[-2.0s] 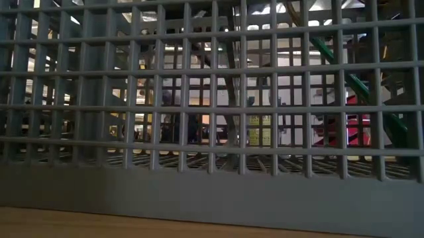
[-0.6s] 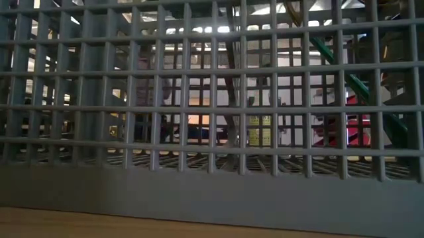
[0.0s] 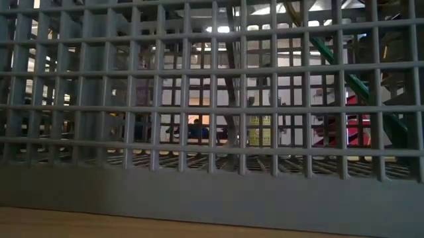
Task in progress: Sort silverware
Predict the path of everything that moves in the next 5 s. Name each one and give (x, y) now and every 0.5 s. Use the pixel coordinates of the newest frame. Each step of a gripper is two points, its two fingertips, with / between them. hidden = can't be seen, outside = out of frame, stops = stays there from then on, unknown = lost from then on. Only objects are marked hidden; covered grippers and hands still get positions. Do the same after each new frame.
black robot gripper: outside outside outside outside (106, 132)/(142, 132) (106, 132)/(142, 132) (106, 132)/(142, 132) (106, 132)/(142, 132) (106, 132)/(142, 132) (114, 130)/(150, 130) (129, 121)/(166, 121)

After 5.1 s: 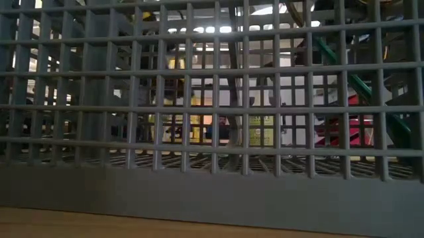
black robot gripper: (132, 119)/(169, 119) (146, 119)/(182, 119) (162, 129)/(199, 129) (177, 136)/(211, 136) (187, 142)/(219, 142) (189, 144)/(219, 144) (189, 144)/(219, 144) (185, 142)/(215, 142) (182, 141)/(211, 141) (180, 143)/(208, 143) (179, 145)/(206, 145)

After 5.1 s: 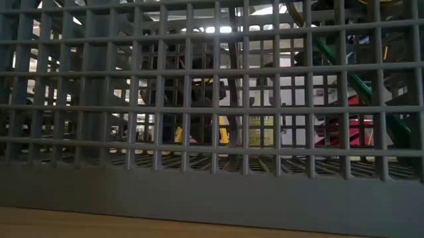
black robot gripper: (179, 145)/(205, 145) (183, 145)/(202, 145) (187, 143)/(200, 143) (195, 128)/(209, 128) (213, 105)/(226, 105) (231, 88)/(244, 88) (236, 86)/(249, 86) (237, 87)/(250, 87) (238, 89)/(251, 89) (240, 85)/(254, 85) (245, 76)/(258, 76)

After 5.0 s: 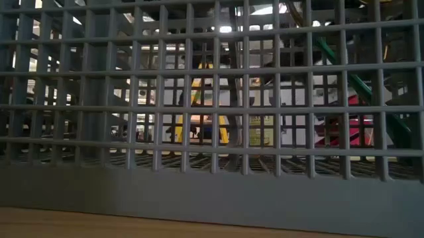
green and gold spoon: (222, 83) hidden hidden hidden hidden (321, 36) (301, 86) stops
black robot gripper: (245, 76)/(258, 76) (288, 40)/(301, 40) (328, 13)/(341, 13) (344, 7)/(358, 7) (344, 7)/(359, 7) (344, 7)/(361, 7) outside outside outside (179, 116)/(219, 116) (187, 132)/(224, 132)

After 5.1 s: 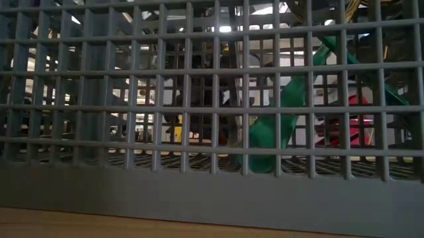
silver fork: hidden hidden hidden hidden (222, 121) (225, 112) (232, 83) (233, 79) (234, 83) stops
black robot gripper: (189, 136)/(225, 136) (195, 144)/(225, 144) (205, 145)/(217, 145) (205, 141)/(217, 141) (208, 125)/(220, 125) (212, 111)/(224, 111) (223, 83)/(235, 83) (225, 79)/(237, 79) (226, 83)/(238, 83) stops

